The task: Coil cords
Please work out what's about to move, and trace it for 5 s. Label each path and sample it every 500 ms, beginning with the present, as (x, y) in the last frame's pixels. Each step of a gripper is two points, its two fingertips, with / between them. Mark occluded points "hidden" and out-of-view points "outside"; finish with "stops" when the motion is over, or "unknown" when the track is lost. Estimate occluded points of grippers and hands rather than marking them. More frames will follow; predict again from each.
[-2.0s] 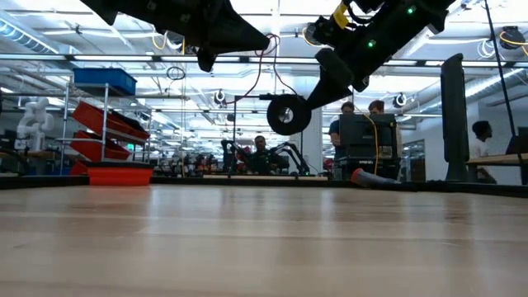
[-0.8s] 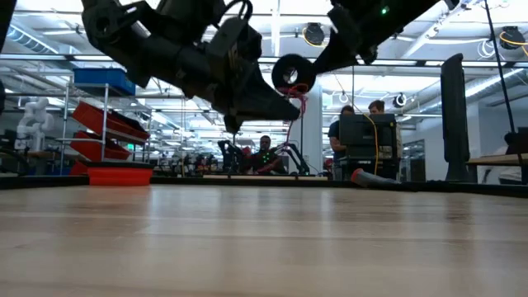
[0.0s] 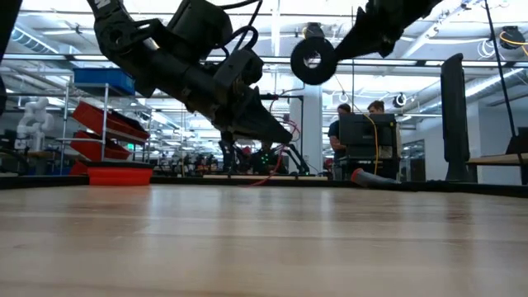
black spool: (314, 61) (325, 76) (322, 82) (318, 88) (312, 89) (305, 79) (299, 65) (296, 47) (302, 41) (314, 52) (320, 60)
red cord: (284, 140) (272, 130) (271, 89) (273, 50) (283, 25) (294, 31) (306, 67) (302, 102) (291, 116) (279, 113) (260, 98)
robot's left gripper: (289, 137)/(289, 136) (274, 117)/(274, 117) (264, 88)/(264, 88) (268, 14)/(268, 13) outside outside (311, 44)/(311, 43) (311, 76)/(311, 76) (302, 104)/(302, 103) (288, 105)/(288, 105) (245, 115)/(245, 115)
robot's right gripper: (332, 61)/(332, 61) (342, 73)/(342, 73) (343, 73)/(343, 73) (332, 87)/(332, 87) (329, 84)/(329, 84) (322, 77)/(322, 77) (313, 60)/(313, 60) (311, 49)/(311, 49) (322, 39)/(322, 39) (334, 53)/(334, 53) (337, 58)/(337, 58)

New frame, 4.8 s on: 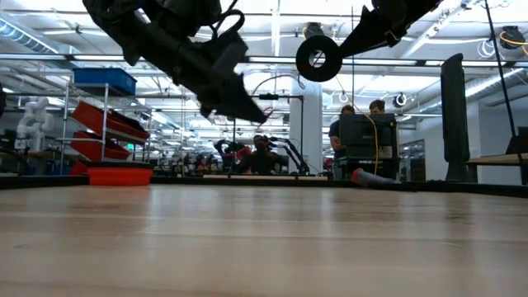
black spool: (318, 59) (321, 62) (320, 72) (313, 88) (307, 80) (298, 65) (304, 42) (311, 17) (318, 1) (325, 1) (333, 11)
red cord: (267, 111) (253, 82) (254, 50) (257, 26) (268, 21) (289, 34) (292, 64) (295, 96) (292, 121) (281, 131) (270, 110)
robot's left gripper: (263, 119)/(263, 119) (242, 88)/(242, 88) (241, 41)/(241, 41) outside outside outside (301, 59)/(301, 59) (300, 103)/(300, 103) (288, 133)/(288, 133) (283, 140)/(283, 140) (272, 113)/(272, 112)
robot's right gripper: (336, 56)/(336, 56) (338, 60)/(338, 60) (338, 65)/(338, 65) (329, 85)/(329, 85) (320, 73)/(320, 73) (313, 61)/(313, 61) (311, 57)/(311, 57) (321, 24)/(321, 24) outside outside (352, 13)/(352, 13)

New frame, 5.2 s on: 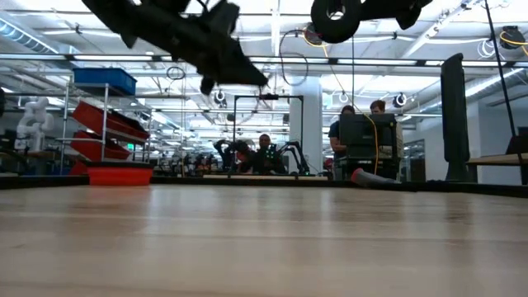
black spool: (336, 17) (330, 33) (313, 55) (296, 76) (292, 77) (290, 73) (293, 64) (300, 38) (306, 31) (309, 38) (316, 47)
red cord: (278, 83) (262, 34) (264, 24) (265, 14) (274, 17) (285, 23) (293, 58) (289, 79) (276, 99) (263, 124) (258, 115)
robot's left gripper: (265, 79)/(265, 79) (253, 25)/(253, 25) outside outside outside outside (285, 26)/(285, 26) (281, 55)/(281, 55) (271, 87)/(271, 87) (254, 118)/(254, 118) (244, 117)/(244, 117)
robot's right gripper: (353, 18)/(353, 18) (346, 36)/(346, 36) (333, 68)/(333, 68) (311, 78)/(311, 78) (306, 67)/(306, 67) (307, 68)/(307, 68) (308, 62)/(308, 62) (317, 34)/(317, 34) (324, 34)/(324, 34) (327, 41)/(327, 41) (331, 45)/(331, 45)

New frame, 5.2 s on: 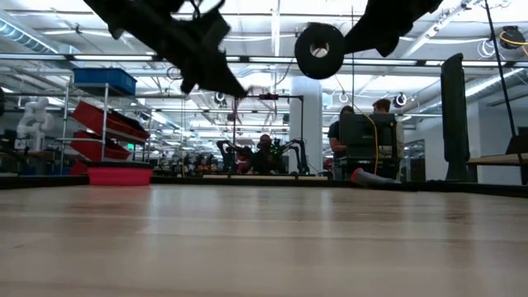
black spool: (320, 51) (321, 68) (318, 75) (315, 60) (321, 43) (329, 23) (334, 7) (338, 10) stops
red cord: (257, 104) (258, 46) (275, 25) (286, 31) (303, 54) (305, 95) (279, 136) (267, 154) (309, 169) (317, 170) (318, 170)
robot's left gripper: (244, 93)/(244, 93) (247, 11)/(248, 11) outside outside (293, 11)/(293, 10) (299, 79)/(298, 79) (273, 123)/(273, 123) (247, 114)/(247, 108) (269, 83)/(272, 72) (308, 59)/(313, 49) (316, 84)/(327, 75)
robot's right gripper: (337, 54)/(337, 54) (336, 72)/(336, 72) (337, 72)/(337, 72) (330, 56)/(330, 56) (337, 40)/(337, 40) (348, 14)/(348, 14) (352, 2)/(352, 2) (356, 10)/(356, 10) stops

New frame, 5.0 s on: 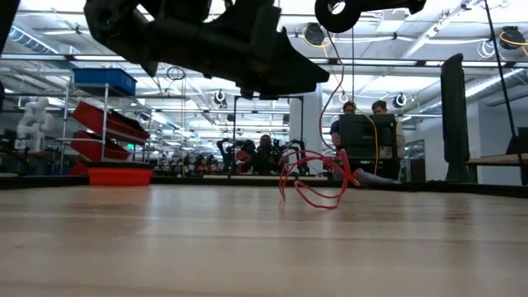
black spool: (337, 10) (337, 10) (337, 10) (337, 9) (337, 9) (337, 9) (337, 15) (334, 30) (333, 36) stops
red cord: (318, 170) (318, 170) (318, 170) (318, 170) (316, 167) (292, 161) (259, 146) (250, 124) (270, 108) (308, 95) (346, 83)
robot's left gripper: (316, 84)/(327, 75) (323, 100)/(342, 95) (327, 102)/(339, 99) (329, 104)/(335, 102) (329, 106)/(329, 105) (285, 92)/(285, 92) (253, 54)/(253, 54) (247, 29)/(247, 29) outside outside outside
robot's right gripper: (355, 9)/(355, 9) (355, 9)/(355, 9) (355, 9)/(355, 9) (355, 8)/(355, 8) (355, 8)/(355, 8) (355, 7)/(355, 7) (353, 17)/(353, 17) (350, 33)/(350, 33) stops

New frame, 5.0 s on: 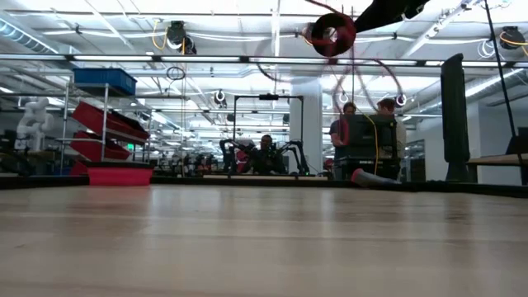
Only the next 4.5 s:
black spool: (333, 35) (330, 23) (326, 11) hidden hidden hidden hidden hidden hidden (340, 17)
red cord: (346, 83) (353, 122) (360, 162) (356, 178) (345, 180) (332, 177) (269, 160) (249, 132) (236, 91) (222, 50)
robot's left gripper: outside (387, 2)/(387, 2) (360, 75)/(360, 75) (335, 116)/(335, 116) (316, 138)/(316, 138) (308, 126)/(308, 126) (279, 73)/(279, 73) (263, 24)/(263, 24) outside outside
robot's right gripper: (350, 31)/(350, 31) (342, 20)/(342, 20) (341, 14)/(341, 14) outside outside outside outside outside (366, 2)/(366, 2) (358, 18)/(358, 18)

